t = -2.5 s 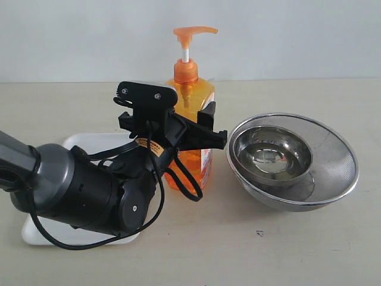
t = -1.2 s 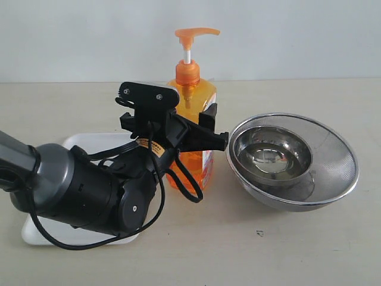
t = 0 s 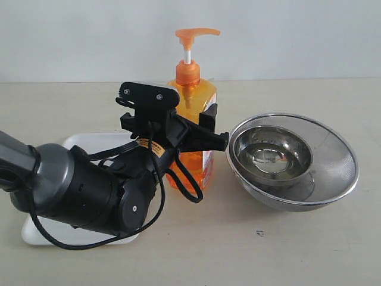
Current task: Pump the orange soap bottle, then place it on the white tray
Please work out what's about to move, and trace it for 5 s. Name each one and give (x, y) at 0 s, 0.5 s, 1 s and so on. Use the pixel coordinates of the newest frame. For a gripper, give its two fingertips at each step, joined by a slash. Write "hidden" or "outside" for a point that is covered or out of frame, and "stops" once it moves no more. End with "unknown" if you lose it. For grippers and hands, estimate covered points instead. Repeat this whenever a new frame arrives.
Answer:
orange soap pump bottle: (190, 126) (190, 126) (190, 126) (190, 126) (190, 126) (190, 126) (190, 126) (188, 125) (186, 123) (186, 123) (182, 123)
robot's left gripper: (175, 102)/(211, 108) (175, 102)/(211, 108) (175, 103)/(212, 108) (175, 103)/(212, 109) (175, 103)/(212, 109) (175, 102)/(212, 108) (175, 100)/(212, 107) (169, 98)/(207, 104) (171, 97)/(209, 103) (171, 97)/(209, 103) (167, 96)/(205, 103)

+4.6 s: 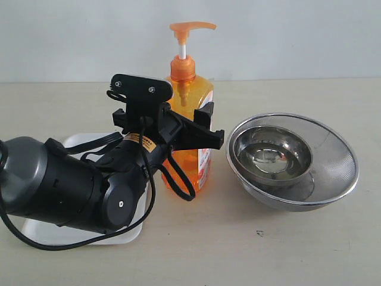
orange soap pump bottle: (186, 123) (181, 122) (175, 108) (130, 92) (87, 96) (85, 121) (90, 134) (89, 138) stops
robot's left gripper: (171, 97)/(209, 103) (161, 94)/(199, 101) (161, 94)/(200, 102) (111, 50)/(158, 54) (51, 75)/(97, 74) (62, 99)/(105, 97) (67, 111)/(109, 110) (67, 111)/(109, 110) (58, 104)/(113, 104) (59, 103)/(114, 104) (59, 105)/(120, 105)

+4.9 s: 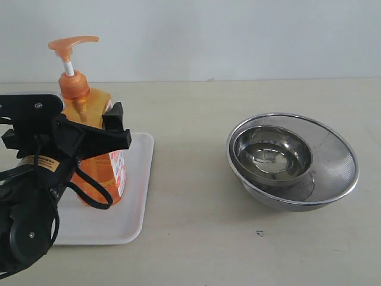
orange soap pump bottle: (90, 138) (92, 139) (93, 139) (86, 142) (80, 145) stops
robot's left gripper: (59, 105)/(117, 104) (61, 103)/(122, 104) (68, 108)/(129, 112) (33, 106)/(100, 110) (24, 117)/(89, 121) (34, 127)/(96, 134) (10, 151)/(69, 158) (6, 157)/(62, 162) (10, 150)/(44, 152) outside/(36, 119) (5, 78)/(58, 91)

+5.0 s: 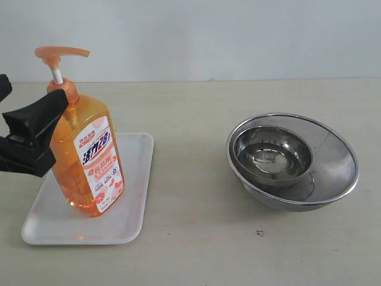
orange soap pump bottle: (80, 146) (80, 146) (80, 146) (80, 146) (80, 146) (82, 146) (82, 146) (80, 137) (78, 129) (70, 126) (73, 130)
robot's left gripper: (5, 78)/(58, 91) (13, 68)/(68, 83) (31, 74)/(85, 85) (35, 73)/(85, 78) (43, 74)/(93, 81) (59, 81)/(86, 84) (59, 81)/(86, 84) (59, 75)/(86, 77) (48, 64)/(75, 63) (33, 63)/(62, 59) (42, 69)/(70, 66)

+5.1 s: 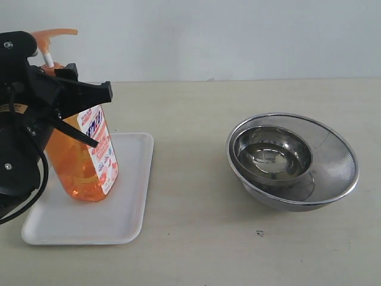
robot's left gripper: (43, 69)/(71, 67) (34, 63)/(89, 60) (21, 54)/(78, 50) (18, 77)/(74, 76) (29, 157)/(59, 161) (43, 204)/(45, 204) (47, 209)/(49, 210) (19, 175)/(22, 176) outside outside outside

